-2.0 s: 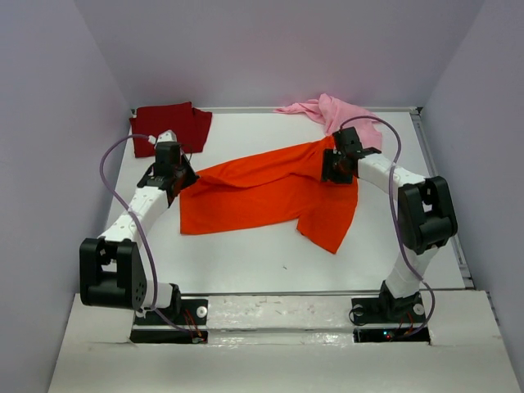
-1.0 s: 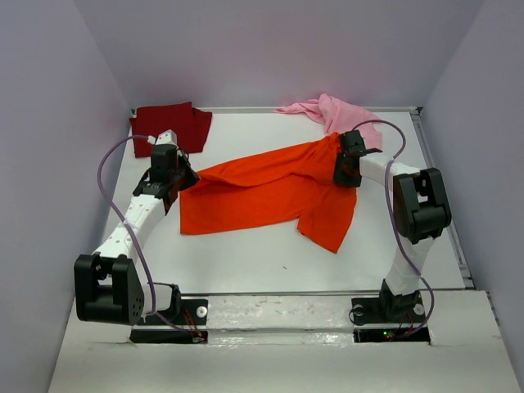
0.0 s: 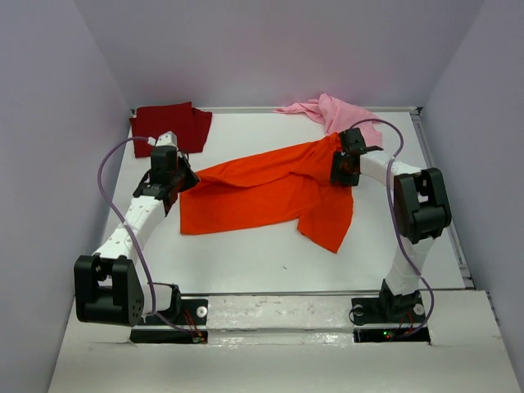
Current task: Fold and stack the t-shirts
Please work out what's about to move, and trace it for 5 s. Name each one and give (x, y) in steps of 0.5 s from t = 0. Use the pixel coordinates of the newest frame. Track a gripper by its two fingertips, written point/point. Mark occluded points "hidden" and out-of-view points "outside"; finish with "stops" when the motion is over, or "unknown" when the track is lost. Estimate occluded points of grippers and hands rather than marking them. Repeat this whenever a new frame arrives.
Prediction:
robot's right gripper: (334, 183)/(344, 184) (335, 172)/(346, 174) (334, 176)/(345, 178) (340, 181)/(340, 181) (342, 178)/(342, 178) (341, 182)/(346, 183) (346, 185)/(352, 185) (345, 186)/(350, 187) (343, 179)/(349, 180) (342, 183)/(347, 184) (344, 184)/(344, 184)

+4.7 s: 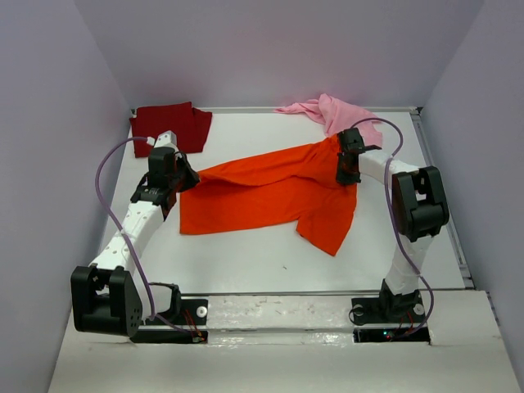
orange t-shirt: (277, 192) (277, 192) (277, 191) (277, 190) (277, 190) (277, 190) (277, 190) (277, 190) (276, 190) (272, 192) (263, 192)
robot's left gripper: (197, 175)/(197, 175) (197, 175)/(197, 175) (196, 174)/(196, 174) (195, 174)/(195, 174) (195, 174)/(195, 174) (195, 174)/(195, 174) (195, 174)/(195, 174) (195, 176)/(195, 176) (193, 204)/(193, 204) (181, 200)/(181, 200) (171, 148)/(171, 148)
robot's right gripper: (344, 184)/(344, 184) (343, 183)/(343, 183) (341, 173)/(341, 173) (338, 175)/(341, 176) (338, 176)/(341, 176) (338, 176)/(341, 176) (339, 175)/(340, 175) (339, 176)/(342, 176) (337, 171)/(340, 172) (335, 167)/(339, 168) (330, 168)/(333, 169)

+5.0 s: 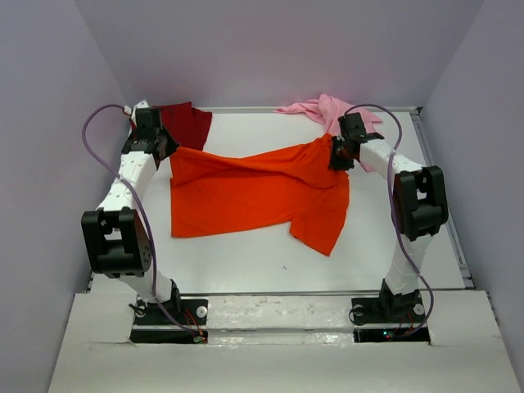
robot's left gripper: (171, 148)/(171, 148) (174, 129)/(174, 129) (178, 129)/(178, 129) (180, 129)/(180, 129) (181, 128)/(181, 128) (181, 127)/(181, 127) (181, 128)/(181, 128) stops
robot's right gripper: (330, 168)/(333, 169) (323, 175)/(326, 175) (323, 185)/(327, 185) (327, 185)/(333, 185) (327, 188)/(334, 189) (331, 189)/(331, 189) (331, 188)/(331, 188) (326, 156)/(326, 156) (322, 163)/(323, 163) (318, 158)/(327, 159) (319, 158)/(325, 158)

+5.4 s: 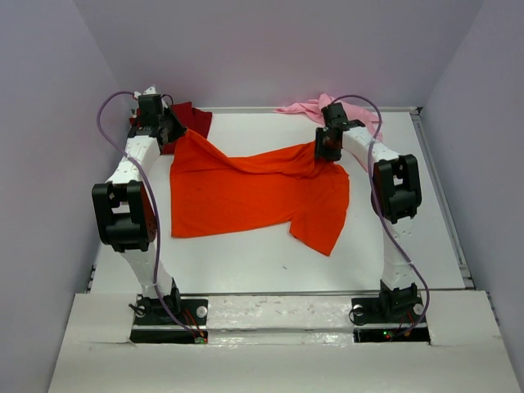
robot's left gripper: (185, 130)/(185, 130) (185, 130)/(185, 130) (185, 130)/(185, 130) (188, 138)/(188, 138) (180, 110)/(180, 110) (180, 114)/(180, 114) (182, 154)/(182, 154) (175, 134)/(175, 134) (181, 125)/(181, 125) (183, 134)/(183, 134) (180, 142)/(180, 142)
robot's right gripper: (317, 160)/(326, 161) (321, 162)/(322, 162) (326, 150)/(326, 150) (341, 133)/(341, 133) (336, 103)/(336, 103) (339, 122)/(339, 122) (343, 137)/(343, 137) (343, 145)/(343, 145) (337, 135)/(337, 135) (328, 134)/(328, 134) (332, 141)/(332, 141)

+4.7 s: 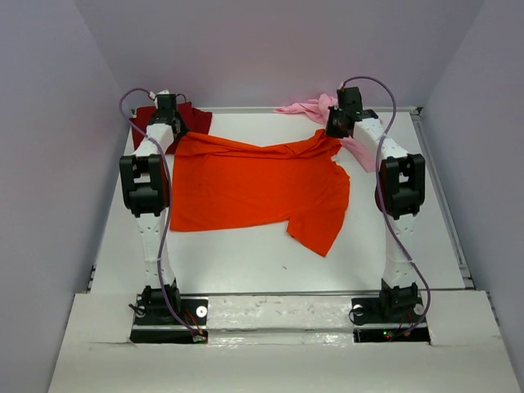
robot's left gripper: (181, 134)/(181, 134) (177, 140)/(177, 140) (178, 137)/(178, 137) (169, 111)/(169, 111) (175, 122)/(175, 122) (175, 134)/(175, 134) (172, 116)/(172, 116) (172, 118)/(172, 118) (175, 145)/(175, 145) (169, 136)/(169, 136) (171, 155)/(171, 155)
robot's right gripper: (328, 135)/(328, 135) (336, 139)/(336, 139) (340, 145)/(340, 145) (344, 126)/(344, 126) (344, 132)/(344, 132) (341, 136)/(341, 136) (327, 113)/(327, 113) (322, 119)/(322, 119) (323, 144)/(323, 144) (334, 136)/(334, 136) (339, 156)/(339, 156)

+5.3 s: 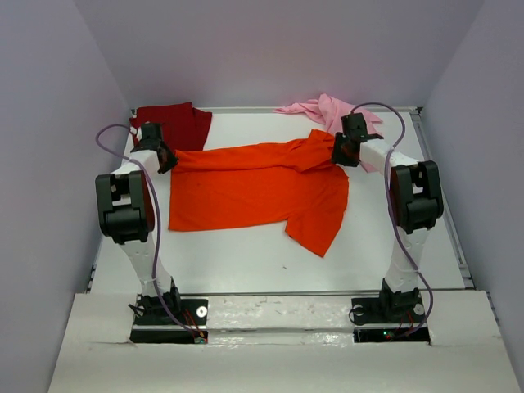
orange t-shirt: (262, 186) (262, 186) (262, 186) (266, 187) (275, 190) (275, 185) stops
robot's left gripper: (170, 167)/(173, 166) (153, 143)/(160, 138) (192, 149)/(198, 145) (198, 156)/(204, 152) (201, 162)/(207, 159) (202, 151)/(207, 148) (196, 138)/(202, 135) (188, 149)/(195, 146) (192, 163)/(200, 161) stops
robot's right gripper: (335, 162)/(345, 163) (330, 152)/(344, 154) (311, 139)/(324, 142) (311, 150)/(322, 154) (331, 149)/(343, 154) (329, 138)/(341, 143) (331, 137)/(342, 142) (312, 190)/(324, 193) (306, 240)/(319, 241) (312, 253)/(327, 254) (314, 251)/(329, 251)

